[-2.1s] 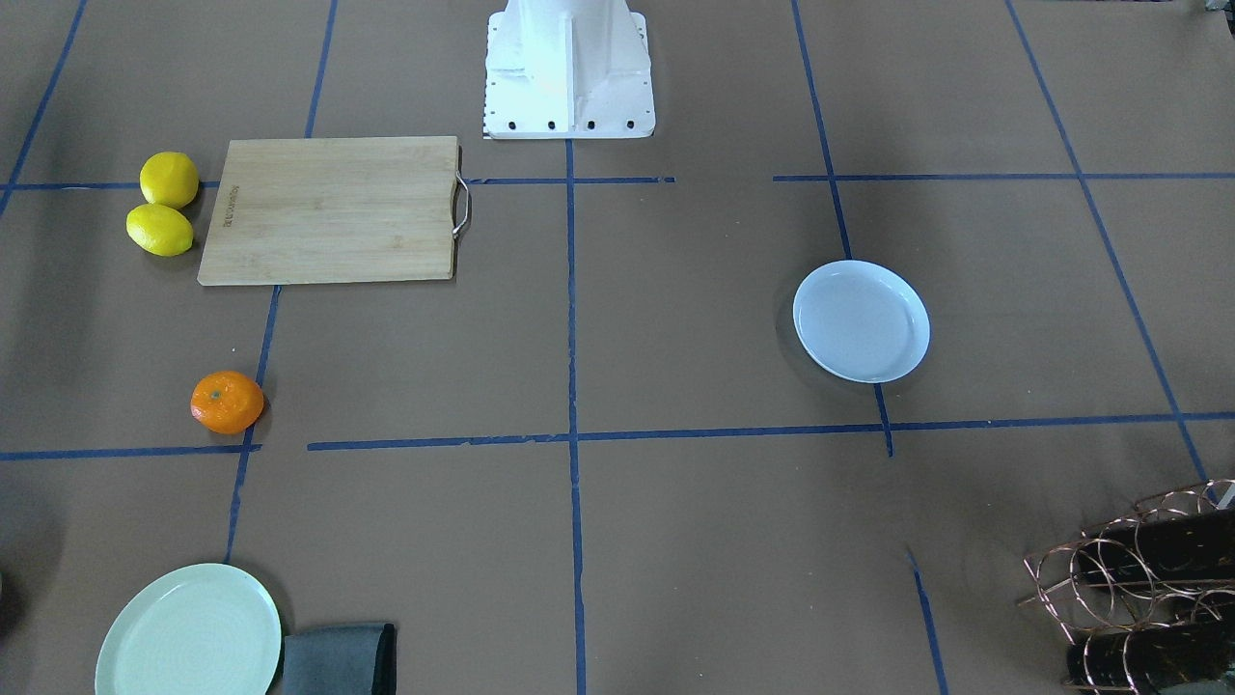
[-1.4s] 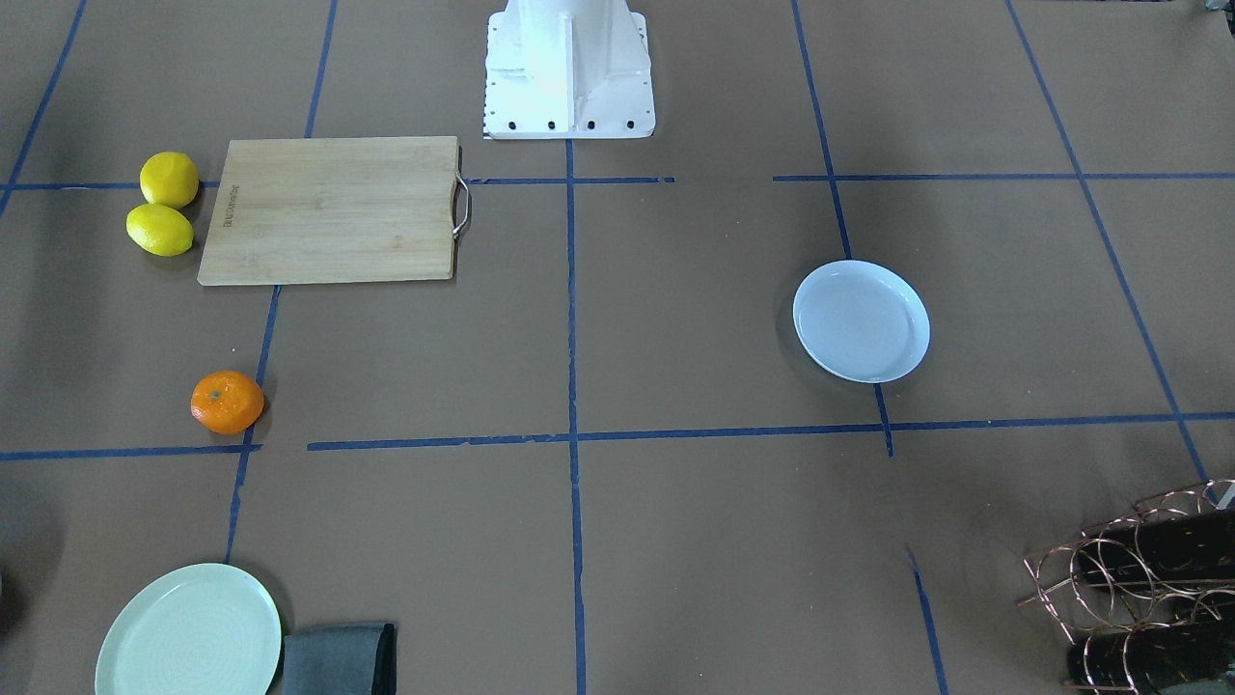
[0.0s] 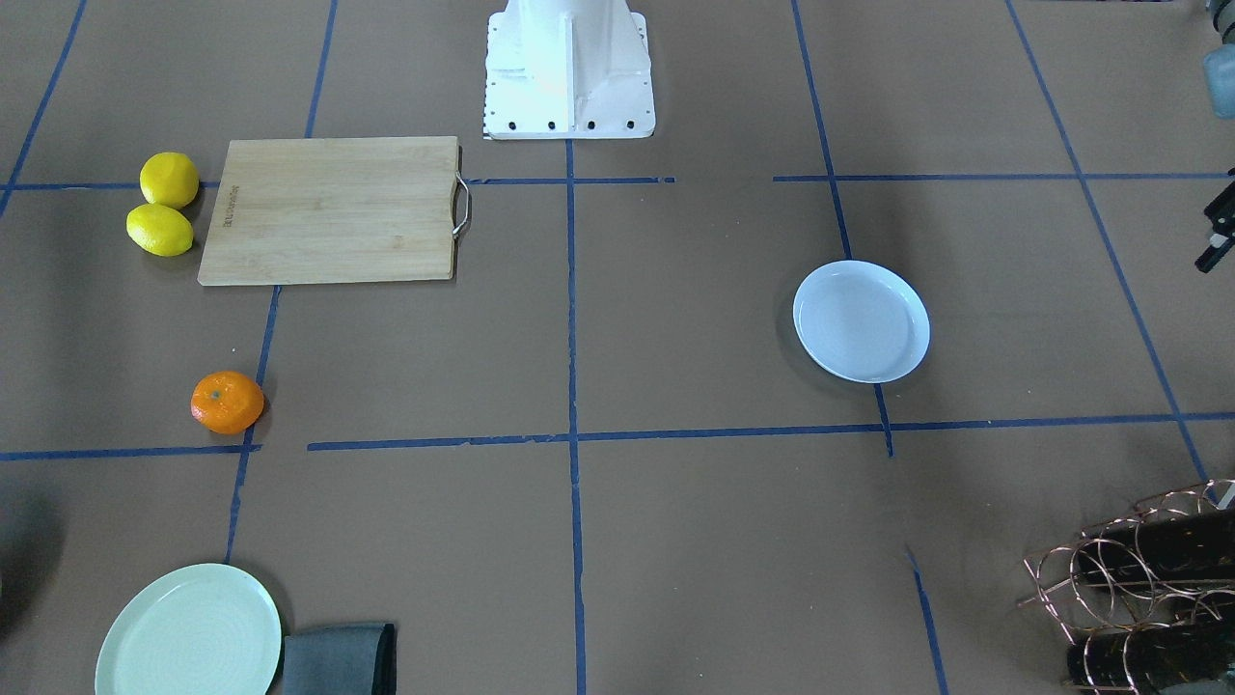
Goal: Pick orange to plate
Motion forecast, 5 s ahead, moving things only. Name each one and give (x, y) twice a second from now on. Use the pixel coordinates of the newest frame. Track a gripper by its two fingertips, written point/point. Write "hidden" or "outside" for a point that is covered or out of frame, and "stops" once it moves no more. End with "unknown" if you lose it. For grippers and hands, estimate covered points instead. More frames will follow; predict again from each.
pale blue plate: (861, 320) (861, 320) (861, 320) (861, 320) (861, 320) (836, 327) (743, 353) (649, 378) (590, 386) (568, 375) (563, 373)
robot's left gripper: outside/(1204, 273) (1131, 336)/(1062, 317) (1012, 343)/(953, 337) (965, 339)/(916, 334) (942, 334)/(901, 329) (915, 332)/(913, 332) (849, 343)/(847, 342) (720, 393)/(718, 393) (646, 394)/(644, 394) (629, 381)/(626, 381) (691, 373)/(648, 363)

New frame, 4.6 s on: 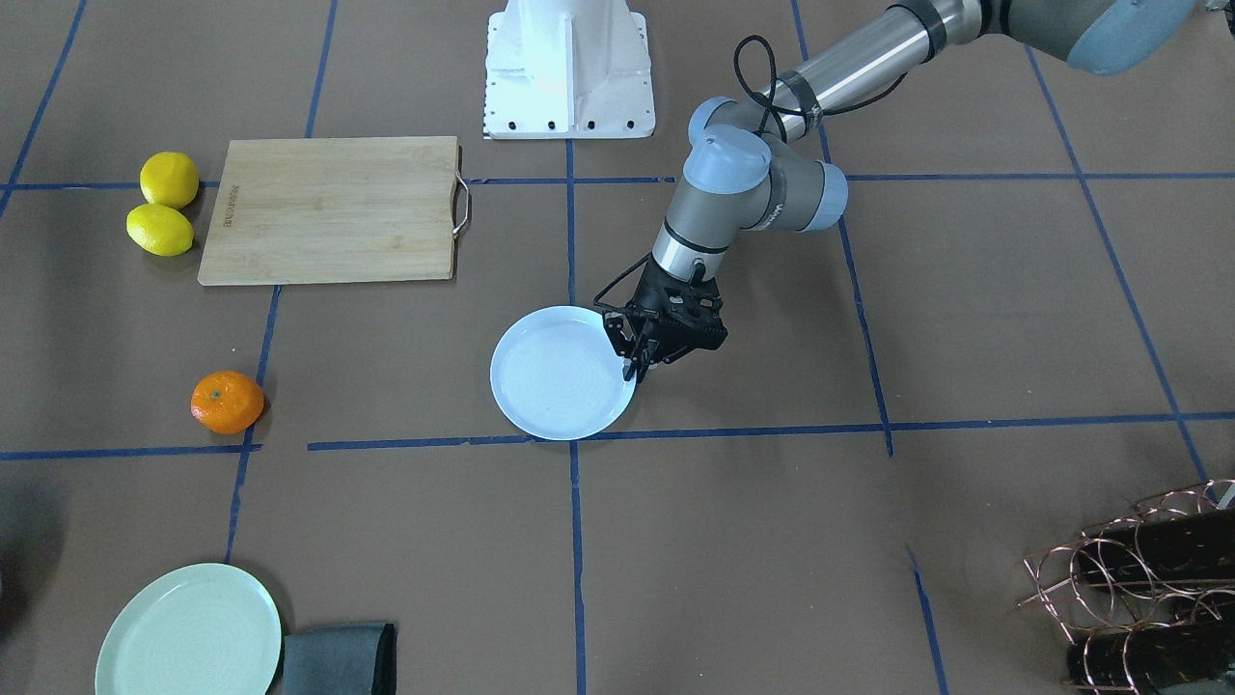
orange: (228, 402) (228, 402) (228, 402) (228, 402) (228, 402) (228, 402) (228, 402) (228, 402) (228, 402) (233, 402) (293, 404)
robot's left gripper: (630, 380)/(625, 379) (732, 369)/(675, 354) (1053, 381)/(969, 347) outside outside stops
robot's right gripper: outside outside outside outside outside (64, 314)/outside (203, 382)/(118, 403) (250, 391)/(171, 412) (261, 392)/(184, 411) (266, 395)/(191, 414) (283, 404)/(222, 418)

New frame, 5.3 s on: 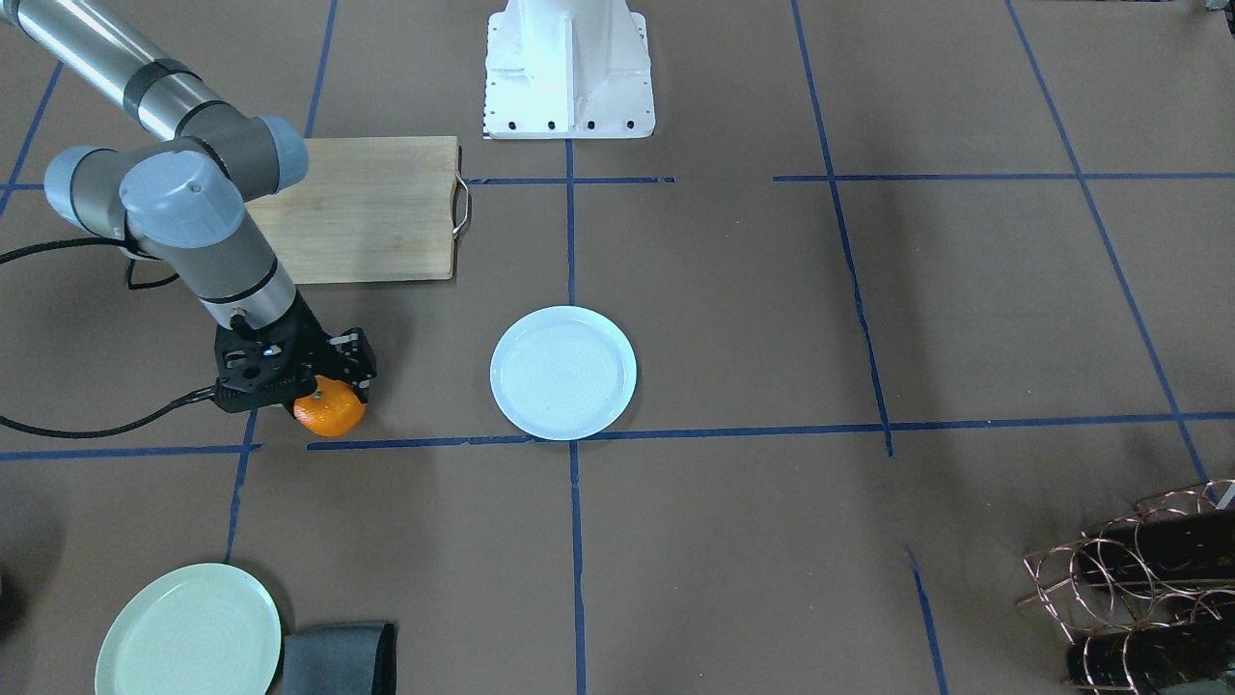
orange: (328, 405) (461, 392) (552, 381) (557, 376) stops
robot's right gripper: (362, 403)/(302, 416) (514, 390)/(455, 397) (589, 384)/(533, 387) (595, 376)/(538, 379) (585, 375)/(511, 382) (379, 441)/(290, 468) outside outside outside outside outside

